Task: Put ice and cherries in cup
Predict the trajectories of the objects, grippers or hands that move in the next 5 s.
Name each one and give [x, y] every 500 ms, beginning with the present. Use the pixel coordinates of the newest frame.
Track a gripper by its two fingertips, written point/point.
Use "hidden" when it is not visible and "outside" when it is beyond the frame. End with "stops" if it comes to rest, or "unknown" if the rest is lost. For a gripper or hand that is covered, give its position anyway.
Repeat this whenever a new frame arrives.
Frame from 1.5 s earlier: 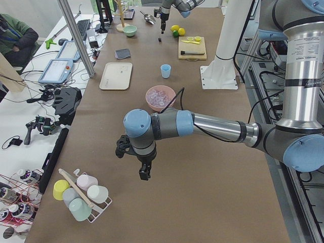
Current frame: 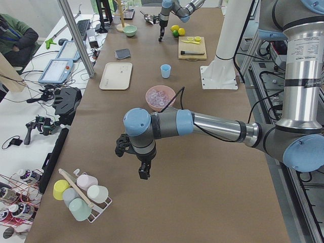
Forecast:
dark cherries: [160, 39] [158, 41] [155, 43] [155, 48] [158, 55] [161, 63] [164, 66] [166, 69] stops
robot's left gripper: [148, 175]/[153, 156] [148, 176]/[153, 157] [148, 176]/[153, 157] [149, 176]/[154, 157] [149, 176]/[154, 157] [148, 176]/[153, 157] [148, 175]/[153, 156] [148, 176]/[153, 157] [151, 179]/[154, 160] [155, 190]/[158, 171] [155, 186]/[157, 167]
robot's right gripper: [161, 39]/[161, 37] [161, 38]/[161, 37] [159, 38]/[159, 38] [156, 47]/[156, 47] [159, 55]/[159, 54] [164, 60]/[164, 60] [168, 63]/[168, 63] [170, 65]/[169, 60] [164, 59]/[164, 54] [156, 44]/[156, 39] [149, 25]/[149, 20]

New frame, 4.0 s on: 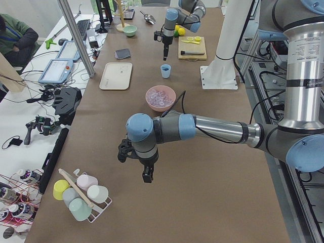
robot's left gripper: [151, 178]/[154, 159] [155, 190]/[158, 171] [155, 186]/[157, 167] stops
robot's right gripper: [165, 60]/[165, 55] [156, 46]/[156, 41] [150, 27]/[150, 22] [150, 7]/[148, 1] [164, 4]/outside [169, 5]/outside [168, 5]/[167, 0] [166, 4]/outside [162, 5]/[164, 0] stops

